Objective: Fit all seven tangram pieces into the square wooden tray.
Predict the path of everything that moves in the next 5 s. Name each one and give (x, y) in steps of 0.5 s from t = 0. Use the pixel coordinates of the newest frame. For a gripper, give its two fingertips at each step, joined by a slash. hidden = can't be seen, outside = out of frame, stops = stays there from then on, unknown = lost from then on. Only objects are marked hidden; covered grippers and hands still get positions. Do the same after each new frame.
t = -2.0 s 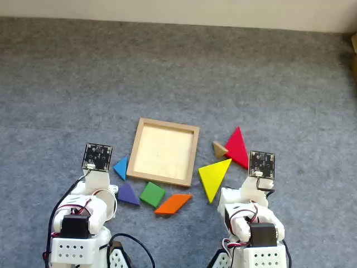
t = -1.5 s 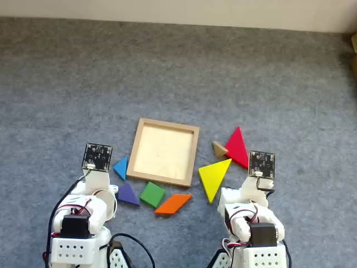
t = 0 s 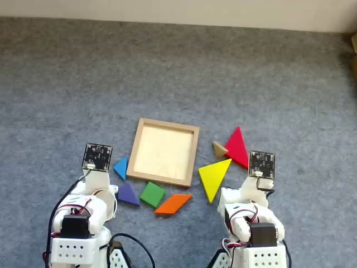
right gripper: (245, 190)/(250, 191) (245, 190)/(250, 191) (245, 190)/(250, 191) (249, 186)/(253, 186) (254, 178)/(259, 179) (260, 171)/(265, 171) (244, 165)/(250, 167) (223, 165)/(232, 168) (216, 165)/(232, 172) (212, 164)/(233, 172) (204, 166)/(226, 174)

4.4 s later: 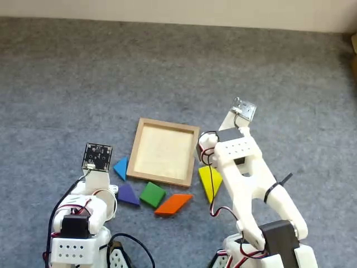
large yellow triangle: (214, 178) (214, 178) (214, 178) (215, 179) (217, 176) (219, 172) (214, 168) (201, 162) (188, 157) (184, 157) (182, 155)
right gripper: (214, 164)/(234, 172) (204, 165)/(226, 174) (204, 167)/(226, 175) (206, 169)/(224, 177) (209, 166)/(226, 174) (211, 162)/(229, 170) (207, 158)/(225, 165) (193, 153)/(212, 157) (180, 148)/(199, 150) (176, 148)/(195, 149) (174, 146)/(193, 147)

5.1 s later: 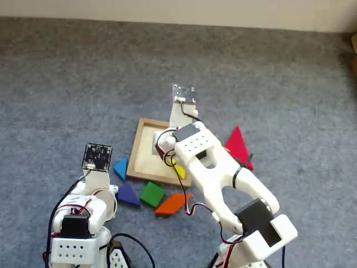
right gripper: (174, 145)/(193, 147) (173, 147)/(195, 146) (179, 149)/(201, 148) (199, 150)/(220, 148) (221, 147)/(244, 145) (247, 158)/(269, 155) (259, 170)/(281, 167) (263, 171)/(285, 168) (266, 164)/(288, 160) (266, 158)/(287, 154) (249, 156)/(270, 151)

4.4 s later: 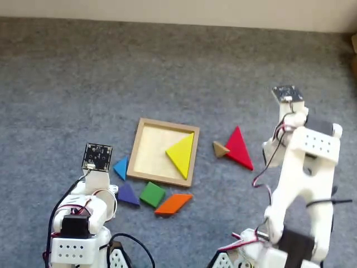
small tan triangle: (220, 149) (216, 151) (211, 152) (208, 154) (208, 154) (208, 154) (207, 151) stops
right gripper: (269, 159)/(290, 155) (252, 156)/(274, 151) (235, 154)/(257, 148) (222, 152)/(244, 145) (222, 153)/(244, 146) (223, 154)/(245, 146) (223, 151)/(246, 144) (225, 148)/(246, 142) (226, 150)/(246, 144) (224, 154)/(244, 146) (224, 154)/(242, 146)

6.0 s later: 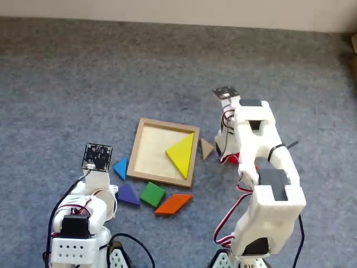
large red triangle: (240, 152) hidden hidden hidden hidden hidden hidden hidden hidden (167, 135) (167, 135)
right gripper: (229, 150)/(245, 144) (216, 146)/(231, 138) (203, 142)/(218, 133) (190, 137)/(205, 127) (182, 141)/(194, 128) (175, 144)/(182, 129) (171, 146)/(175, 130) (170, 146)/(175, 130) (170, 144)/(176, 125) (175, 143)/(187, 127) (187, 140)/(203, 128)

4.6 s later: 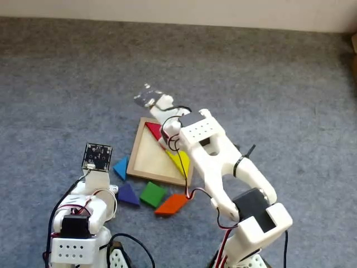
right gripper: (176, 143)/(190, 127) (190, 140)/(206, 128) (202, 141)/(222, 134) (204, 144)/(224, 139) (199, 149)/(219, 143) (201, 151)/(218, 146) (201, 152)/(216, 147) (200, 153)/(213, 148) (201, 154)/(211, 149) (199, 155)/(209, 149) (194, 157)/(202, 150)

